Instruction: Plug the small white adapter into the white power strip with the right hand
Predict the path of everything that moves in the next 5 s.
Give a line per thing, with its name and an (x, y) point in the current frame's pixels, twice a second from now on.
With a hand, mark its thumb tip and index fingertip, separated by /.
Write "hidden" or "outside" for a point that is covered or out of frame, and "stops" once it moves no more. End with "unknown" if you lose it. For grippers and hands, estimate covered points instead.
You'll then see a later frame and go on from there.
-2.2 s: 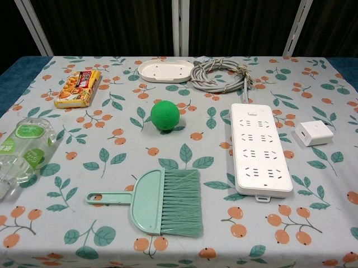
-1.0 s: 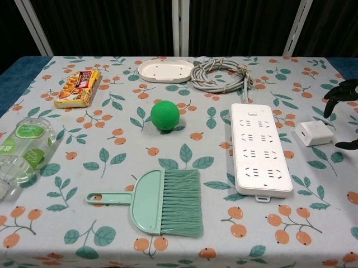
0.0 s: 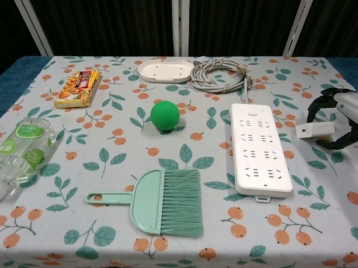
small white adapter: (315, 130) (321, 126) (325, 126) (325, 127) (324, 129) (310, 119) (300, 121) (300, 124) (312, 127) stops
black and silver robot hand: (317, 142)/(309, 122) (323, 139)/(312, 115) (331, 141)/(312, 117) (333, 134)/(314, 116) (329, 135)/(315, 121) (315, 127)/(309, 111) (304, 127)/(302, 109) (303, 131)/(299, 113) (315, 133)/(310, 115) (323, 136)/(306, 113) (329, 129)/(307, 110)

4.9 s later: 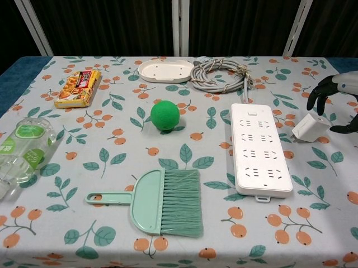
small white adapter: (311, 127) (311, 127) (310, 123) (298, 104) (281, 103) (274, 107) (271, 109) (270, 111) (268, 113) (267, 114) (270, 116)
black and silver robot hand: (331, 129)/(309, 109) (320, 130)/(302, 116) (316, 126)/(304, 114) (305, 105)/(291, 95) (288, 104)/(275, 94) (281, 108)/(268, 97) (277, 109)/(265, 98) (274, 112)/(262, 100) (271, 115)/(259, 103) (269, 117)/(258, 106) (273, 120)/(262, 104)

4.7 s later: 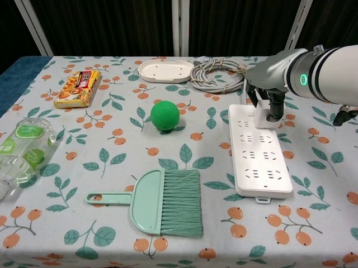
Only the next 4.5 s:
small white adapter: (267, 114) (271, 117) (274, 118) (275, 118) (275, 118) (273, 119) stops
black and silver robot hand: (269, 118)/(258, 107) (275, 122)/(264, 103) (269, 105)/(262, 88) (252, 67)/(254, 59) (247, 64)/(251, 56) (236, 80)/(240, 72) (228, 86)/(232, 77) (226, 88)/(230, 80) (258, 51)/(263, 41) outside

